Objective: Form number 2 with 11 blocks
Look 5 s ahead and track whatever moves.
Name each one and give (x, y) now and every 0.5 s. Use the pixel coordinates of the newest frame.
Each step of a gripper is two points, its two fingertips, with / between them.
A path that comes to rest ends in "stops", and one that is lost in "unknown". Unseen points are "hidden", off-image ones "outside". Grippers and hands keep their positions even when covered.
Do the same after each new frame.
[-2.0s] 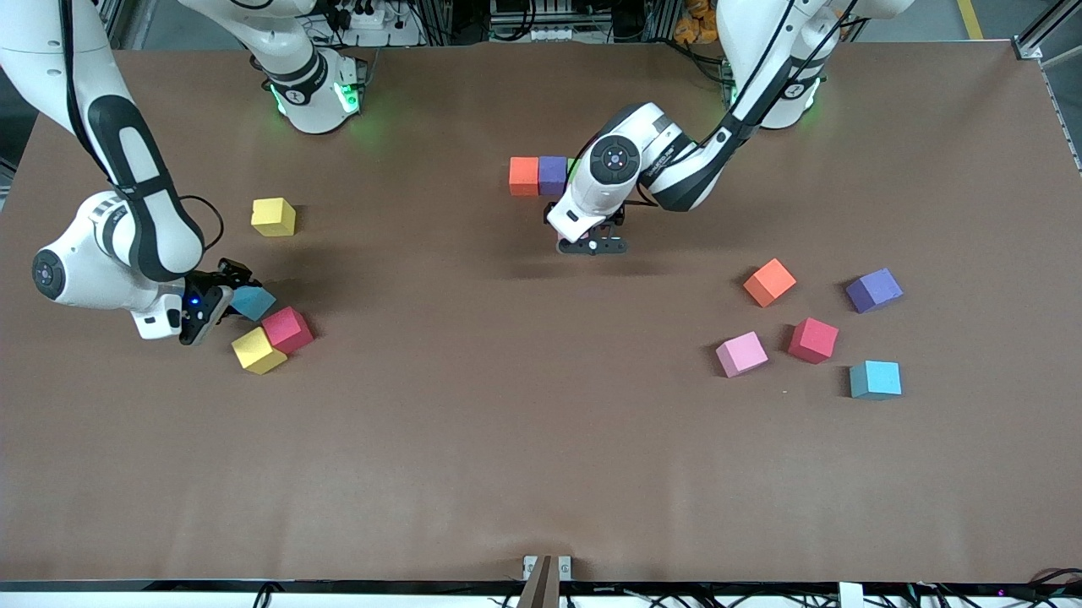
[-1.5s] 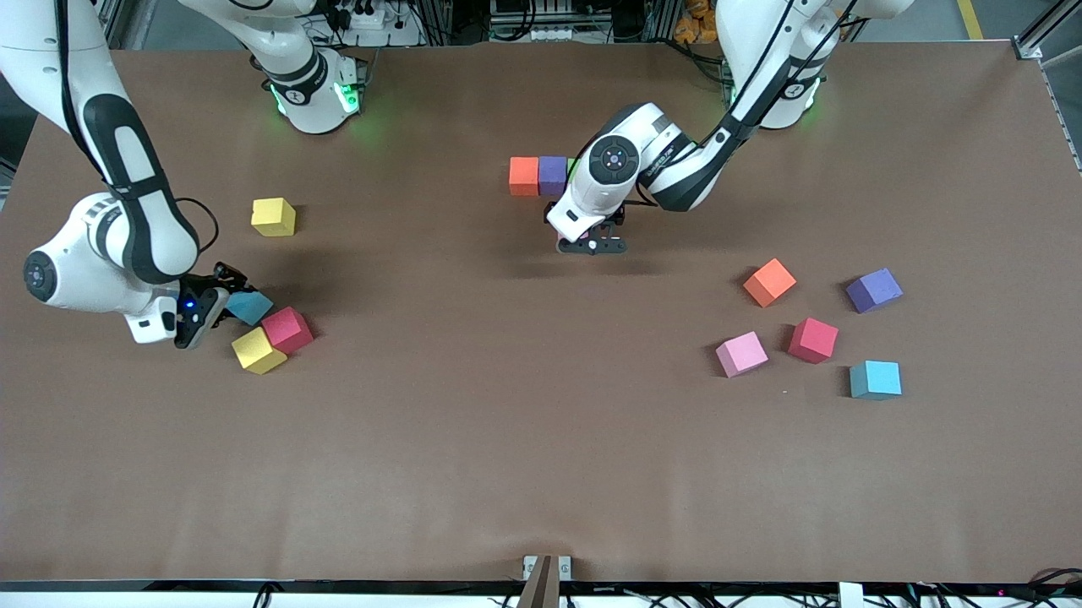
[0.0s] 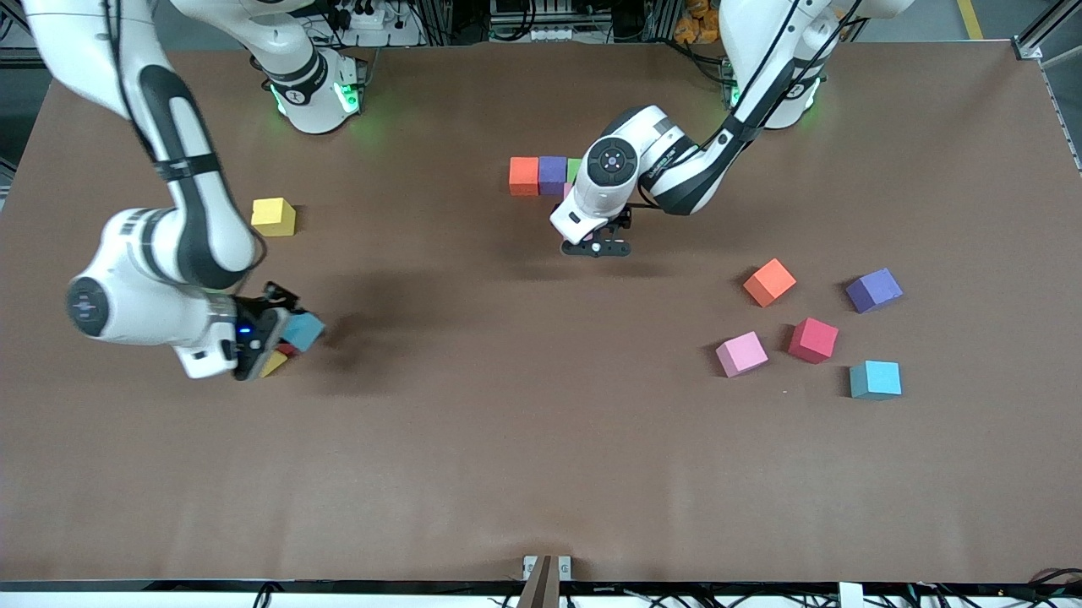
teal cube: (301, 331) (380, 325) (448, 312) hidden (536, 263) (543, 254) (550, 244) (551, 242) (552, 239) hidden hidden
robot's left gripper: (565, 227)/(608, 227) (566, 230)/(609, 231) (606, 258)/(653, 253) (670, 297)/(719, 300) (716, 323)/(764, 340) (732, 337)/(777, 361) (744, 344)/(786, 371) (736, 335)/(773, 367) (732, 332)/(766, 366) stops
robot's right gripper: (288, 338)/(302, 312) (367, 335)/(379, 307) (435, 322)/(444, 295) (491, 292)/(500, 267) (523, 267)/(531, 243) (536, 260)/(543, 235) (545, 252)/(551, 227) (548, 248)/(554, 224) (552, 243)/(557, 219) (545, 247)/(556, 210) (545, 250)/(556, 211)

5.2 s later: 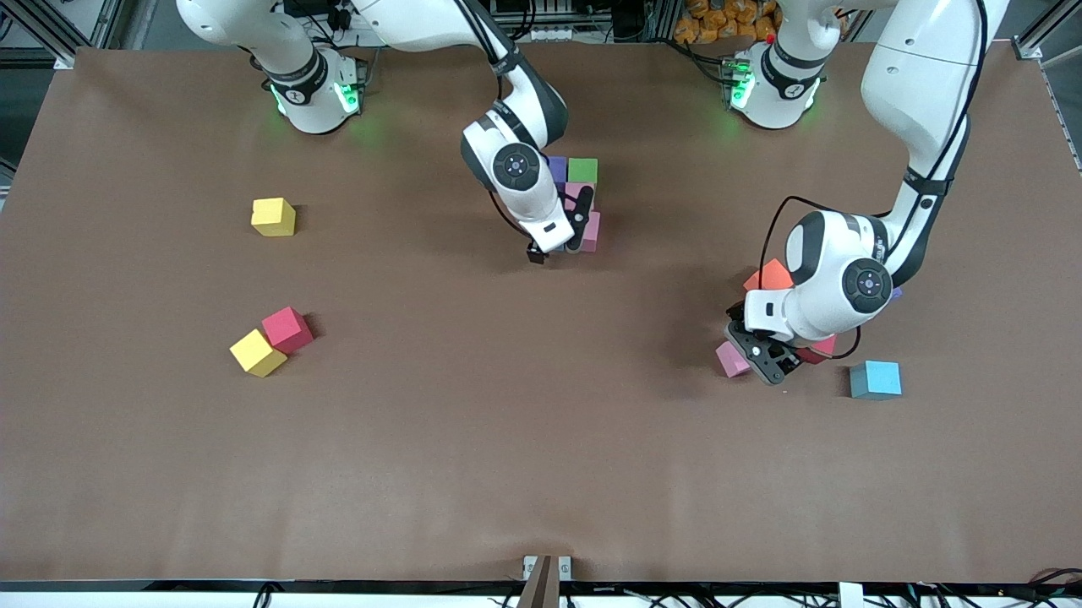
pink cube: (741, 353) (736, 351) (735, 350) (719, 347) (691, 343) (642, 326) (576, 289) (529, 244) (506, 227) (496, 228) (495, 236)
robot's left gripper: (730, 330)/(760, 365) (730, 334)/(755, 361) (728, 336)/(752, 359) (725, 334)/(750, 357) (703, 331)/(727, 354) (646, 312)/(665, 335) (570, 266)/(588, 291) (527, 221)/(538, 248) (500, 206)/(507, 231) (496, 211)/(502, 235) (494, 220)/(499, 245)
robot's right gripper: (544, 253)/(554, 214) (537, 263)/(547, 224) (537, 242)/(549, 201) (492, 278)/(512, 236) (294, 374)/(333, 337) (176, 375)/(222, 346) (188, 364)/(230, 337) (254, 368)/(289, 335) (232, 377)/(270, 344) (225, 368)/(267, 344) (225, 363)/(268, 341)

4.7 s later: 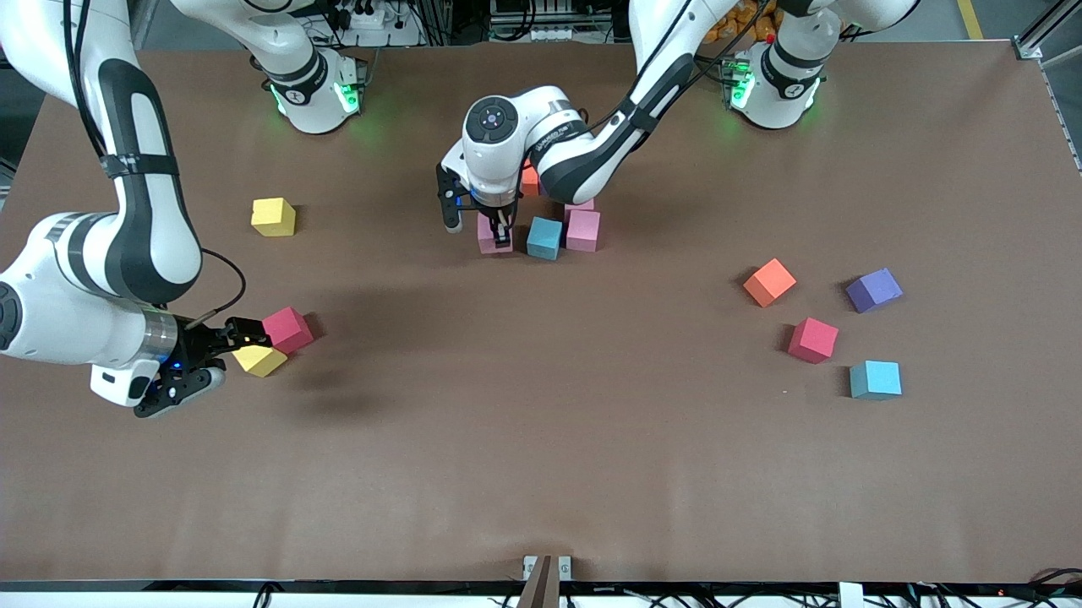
pink cube: (495, 233) (496, 238) (499, 238) (503, 240) (509, 240) (509, 240) (510, 240) (511, 240) (514, 238) stops
robot's left gripper: (494, 217)/(499, 241) (495, 221)/(499, 245) (499, 222)/(503, 246) (504, 223)/(508, 247) (509, 226)/(512, 249) (510, 226)/(513, 249) (511, 225)/(514, 249) (512, 224)/(515, 248) (515, 224)/(517, 247) stops
robot's right gripper: (225, 364)/(268, 342) (225, 363)/(268, 341) (226, 357)/(269, 336) (230, 345)/(271, 323) (214, 367)/(238, 323) (223, 368)/(240, 322) (174, 341)/(215, 311) (106, 291)/(161, 271) (111, 231)/(164, 227) (140, 214)/(190, 213) (182, 217)/(227, 217)

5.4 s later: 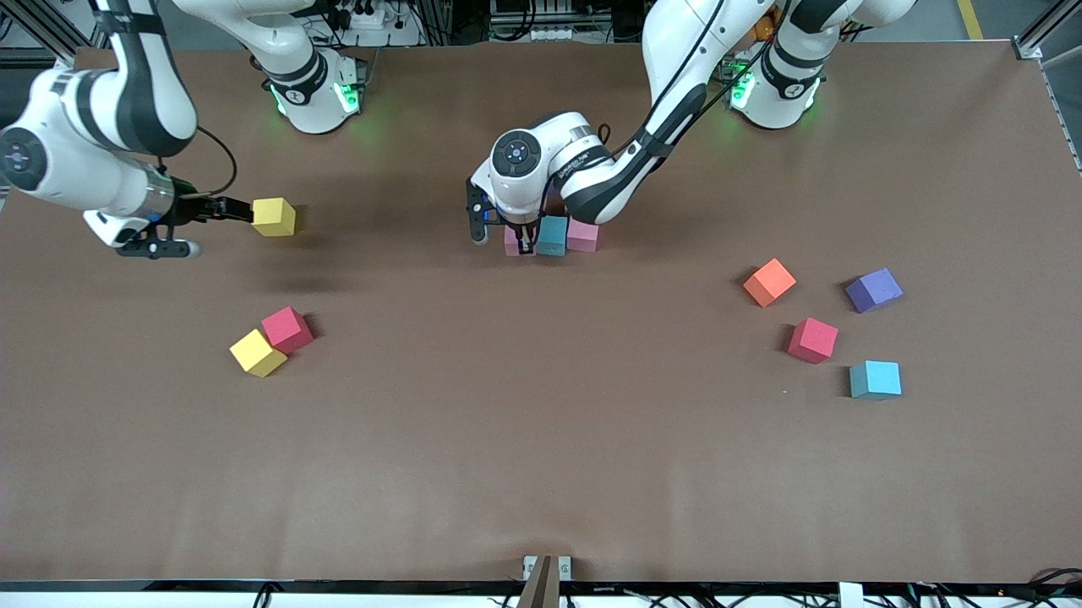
yellow cube: (272, 216) (272, 216) (272, 216) (272, 216) (272, 216) (272, 216) (272, 216) (269, 220) (252, 242) (268, 270) (340, 298)
robot's left gripper: (521, 222)/(524, 246) (521, 218)/(524, 241) (524, 215)/(527, 248) (523, 212)/(529, 251) (512, 197)/(523, 237) (567, 229)/(590, 270) (700, 284)/(739, 322) (812, 304)/(863, 337) (863, 309)/(920, 338) (880, 302)/(935, 326) (857, 308)/(908, 330)
robot's right gripper: (206, 217)/(250, 217) (231, 218)/(273, 217) (242, 226)/(282, 225) (248, 221)/(287, 220) (250, 216)/(289, 216) (254, 217)/(289, 217) (260, 217)/(286, 217) (259, 216)/(283, 216) (238, 242)/(264, 241) (253, 271)/(282, 269) (323, 298)/(353, 298)

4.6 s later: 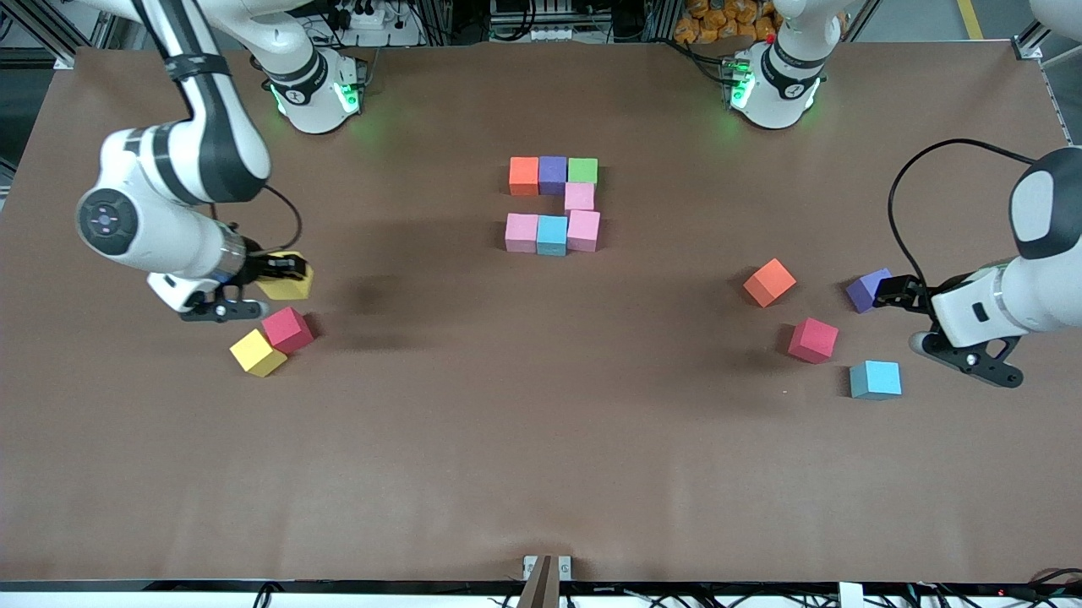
yellow cube: (286, 277) (357, 305) (443, 300) (491, 285) (507, 274) (519, 265) stops
robot's left gripper: (877, 303)/(931, 326) (853, 309)/(902, 330) (835, 319)/(883, 336) (827, 325)/(875, 342) (811, 325)/(858, 339) (807, 326)/(854, 340) (807, 327)/(853, 342) (805, 333)/(851, 348) (810, 341)/(857, 356) (802, 339)/(848, 353) (804, 334)/(849, 348)
robot's right gripper: (270, 276)/(299, 275) (342, 305)/(371, 305) (431, 299)/(458, 299) (483, 285)/(510, 287) (498, 276)/(524, 277) (507, 262)/(533, 263) (505, 259)/(531, 260) (504, 258)/(530, 260) (505, 257)/(531, 259) (505, 257)/(533, 259) (500, 256)/(541, 260)

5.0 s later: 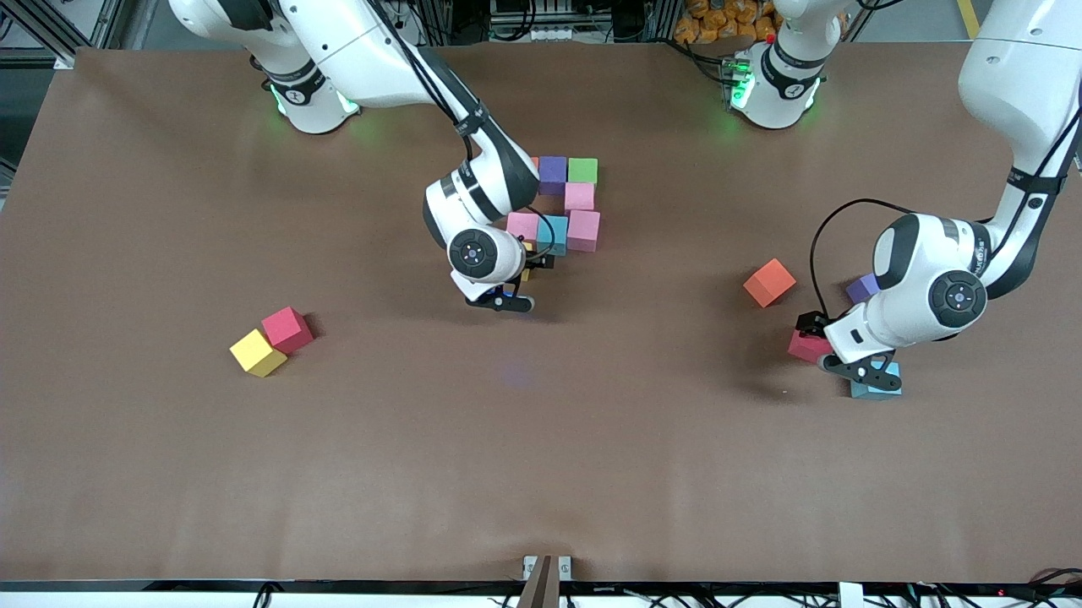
red cube: (813, 339) (813, 339) (813, 339) (813, 339) (813, 339) (815, 341) (815, 345) (802, 361) (751, 354) (687, 345) (624, 336)
robot's left gripper: (804, 334)/(849, 348) (804, 332)/(849, 346) (804, 331)/(848, 345) (802, 329)/(846, 344) (801, 330)/(845, 345) (805, 333)/(839, 344) (809, 337)/(836, 346) (795, 349)/(822, 360) (738, 344)/(766, 353) (664, 335)/(693, 341) (597, 328)/(625, 333)
robot's right gripper: (500, 256)/(541, 260) (502, 257)/(543, 262) (503, 259)/(544, 263) (501, 262)/(542, 267) (493, 271)/(534, 275) (483, 283)/(525, 289) (435, 314)/(479, 320) (335, 353)/(380, 352) (254, 338)/(299, 342) (222, 320)/(263, 332) (243, 322)/(278, 338)

